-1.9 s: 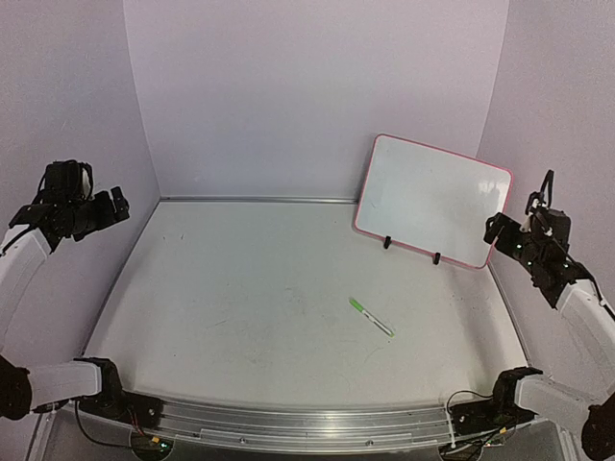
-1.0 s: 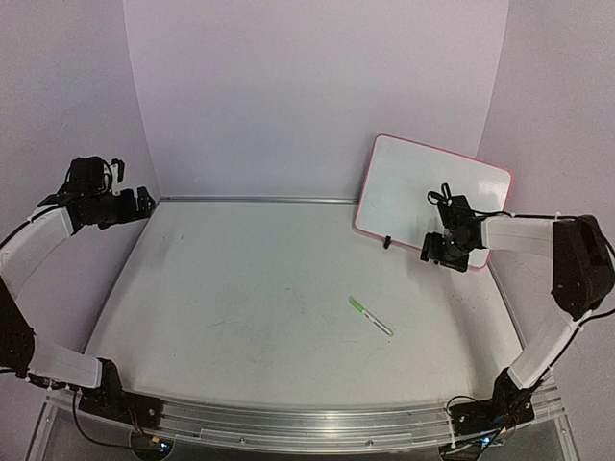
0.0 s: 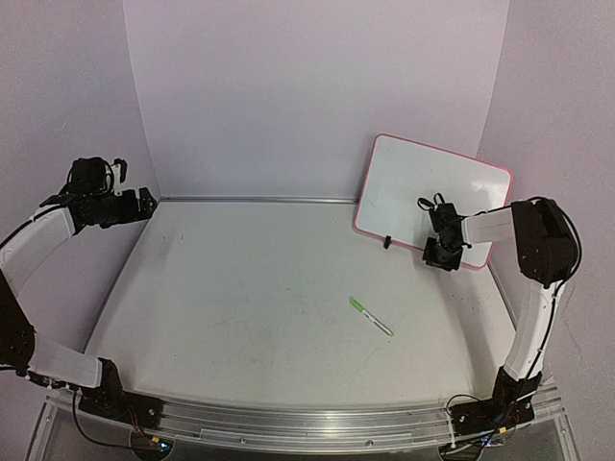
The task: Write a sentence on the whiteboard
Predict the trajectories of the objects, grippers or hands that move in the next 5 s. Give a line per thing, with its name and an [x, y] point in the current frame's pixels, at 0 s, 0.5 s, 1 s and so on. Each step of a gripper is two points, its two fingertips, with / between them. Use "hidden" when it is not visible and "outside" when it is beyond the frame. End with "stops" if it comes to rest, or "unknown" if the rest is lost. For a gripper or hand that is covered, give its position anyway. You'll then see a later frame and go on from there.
pink-framed whiteboard: [432, 201] [434, 200] [430, 201] [390, 208] [357, 216] [331, 225] [315, 230] stops
white marker pen: [373, 319] [373, 319] [373, 319] [373, 319] [373, 319] [373, 319] [373, 319] [373, 319] [373, 319] [374, 317] [366, 306]
green marker cap: [356, 303] [356, 303] [356, 303] [356, 303] [356, 303] [356, 303] [356, 303] [356, 303] [356, 303] [360, 300] [352, 285]
left gripper: [151, 216]/[157, 203] [154, 218]/[159, 205] [154, 218]/[160, 206] [154, 219]/[160, 207] [155, 220]/[160, 208] [155, 221]/[160, 208] [154, 221]/[159, 208] [157, 237]/[165, 226] [161, 251]/[171, 242] [170, 263]/[186, 253] [186, 268]/[208, 254]
right gripper: [427, 264]/[434, 261] [426, 262]/[433, 261] [420, 265]/[427, 264] [392, 279]/[397, 276] [369, 291]/[372, 285] [350, 299]/[350, 290] [342, 304]/[338, 292] [363, 326]/[355, 313] [375, 332]/[367, 319] [377, 329]/[372, 320] [370, 318]/[367, 310]

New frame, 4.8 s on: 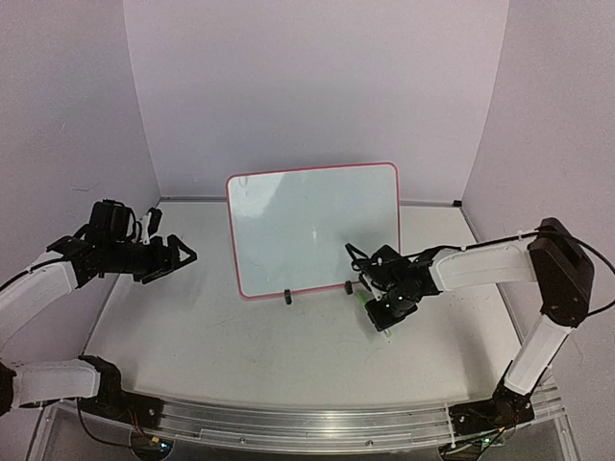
white marker pen: [375, 316] [349, 285] [324, 288] [319, 292] [315, 295] [310, 295] [306, 286] [297, 259] [299, 251] [300, 243] [302, 238]
green marker cap: [362, 297] [331, 262] [301, 267] [295, 272] [290, 277] [285, 277] [279, 269] [264, 247] [265, 240] [265, 233] [266, 229]
left gripper: [175, 269]/[196, 256] [209, 267]/[234, 248] [264, 277]/[287, 260] [277, 277]/[292, 264] [286, 278]/[293, 268] [289, 280]/[294, 272] [286, 272]/[289, 265] [272, 247]/[275, 242] [273, 240]/[275, 234] [274, 233]/[276, 227] [275, 228]/[276, 222]
right gripper: [379, 329]/[374, 320] [353, 296]/[353, 290] [327, 298]/[328, 291] [322, 300]/[323, 294] [317, 302]/[319, 297] [313, 302]/[314, 296] [312, 297]/[315, 289] [307, 277]/[313, 265] [303, 263]/[305, 251] [299, 249]/[297, 237] [297, 240]/[293, 228]

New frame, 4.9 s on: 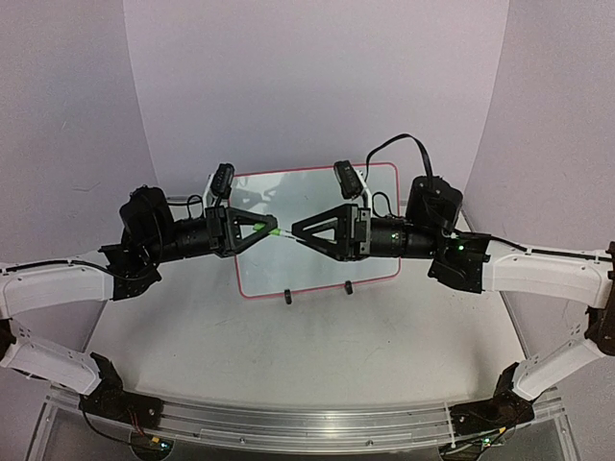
white marker pen: [301, 238] [303, 238] [306, 238] [309, 237] [340, 221] [352, 241] [336, 265] [336, 266] [334, 262] [331, 251] [307, 239]
green marker cap: [265, 229] [268, 229] [270, 230] [272, 230] [245, 218] [243, 304] [240, 330] [241, 334] [238, 342] stops
left gripper: [275, 228]/[276, 222] [277, 228]/[278, 222] [279, 228]/[280, 222] [281, 228]/[282, 223] [251, 215]/[252, 210] [247, 304]/[250, 298] [242, 330]/[246, 324] [231, 335]/[247, 325] [217, 322]/[246, 309] [203, 255]/[229, 242] [223, 215]/[234, 206]
right gripper: [297, 240]/[292, 228] [298, 239]/[294, 229] [299, 238]/[297, 230] [300, 237]/[299, 231] [333, 221]/[334, 215] [343, 240]/[344, 234] [327, 265]/[327, 260] [326, 266]/[326, 260] [323, 262]/[324, 257] [320, 251]/[321, 246] [296, 239]/[297, 233]

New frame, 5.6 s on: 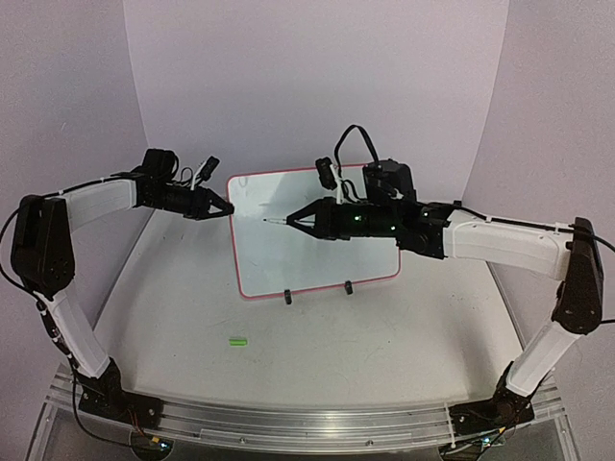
white marker pen: [296, 224] [291, 226] [283, 212] [275, 201] [274, 197] [275, 197] [271, 198] [269, 200] [270, 206] [274, 209] [277, 212]
right gripper: [286, 224]/[287, 218] [281, 226]/[281, 220] [274, 212]/[275, 207] [266, 200]/[267, 195] [265, 196]/[266, 190] [265, 196]/[266, 190] [262, 197]/[263, 191] [259, 200]/[260, 195] [261, 206]/[262, 200] [265, 209]/[266, 203] [268, 212]/[269, 207]

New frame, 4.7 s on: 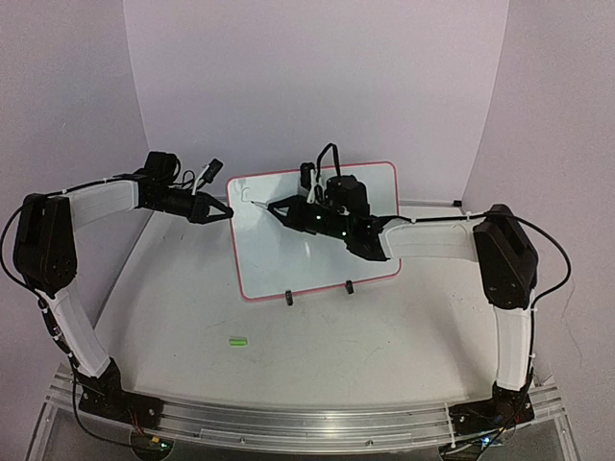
white marker pen: [276, 209] [278, 213] [272, 214] [269, 212] [276, 203] [279, 200] [278, 204] [280, 204] [284, 204] stops

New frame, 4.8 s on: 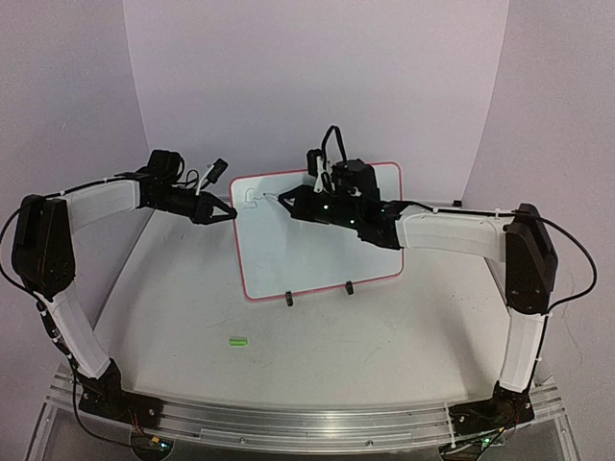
white marker pen: [287, 200] [285, 206] [283, 211] [282, 217] [283, 209] [285, 200] [286, 192] [288, 199] [290, 206] stops
right gripper: [278, 201]/[279, 195] [276, 206]/[277, 201] [274, 212]/[275, 206] [272, 218]/[273, 212] [274, 209]/[274, 204] [275, 201]/[276, 195] [277, 192]/[278, 186] [278, 199]/[279, 194] [280, 207]/[281, 201] stops

